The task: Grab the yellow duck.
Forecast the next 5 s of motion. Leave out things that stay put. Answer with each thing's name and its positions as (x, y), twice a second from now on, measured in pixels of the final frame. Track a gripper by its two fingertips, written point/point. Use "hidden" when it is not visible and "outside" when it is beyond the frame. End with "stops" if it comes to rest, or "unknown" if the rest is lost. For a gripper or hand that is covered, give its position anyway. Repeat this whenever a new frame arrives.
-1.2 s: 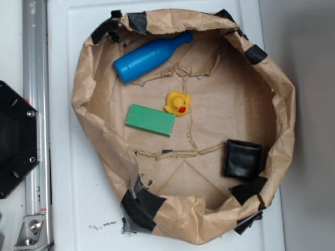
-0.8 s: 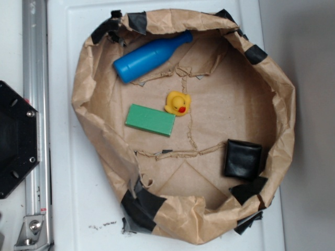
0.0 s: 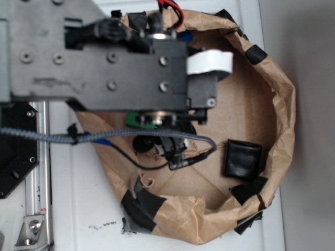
yellow rubber duck: hidden hidden hidden (177, 104) (177, 104) (174, 103) (170, 103) (168, 98) (165, 93) (160, 96) (158, 99)
black robot gripper: (163, 135)/(155, 84) (164, 129)/(154, 79) (179, 128)/(163, 81) (185, 121)/(171, 84) (183, 119)/(168, 84) (179, 119)/(165, 85) (177, 119)/(164, 88) (179, 110)/(165, 82) (180, 99)/(168, 78) (193, 98)/(186, 83) (224, 101)/(217, 86)

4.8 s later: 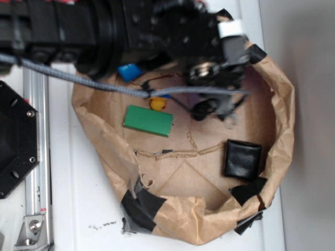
yellow rubber duck: (158, 99) (158, 99) (158, 99) (158, 99) (158, 99) (160, 100) (163, 102) (168, 103) (168, 101) hidden hidden
black robot gripper: (207, 99)/(200, 85) (237, 104)/(229, 87) (214, 109)/(203, 87) (191, 115)/(176, 87) (167, 120)/(150, 87) (175, 111)/(147, 93) (183, 106)/(149, 94) (183, 110)/(157, 98) (177, 109)/(159, 98) (193, 117)/(178, 102) (222, 128)/(211, 107)

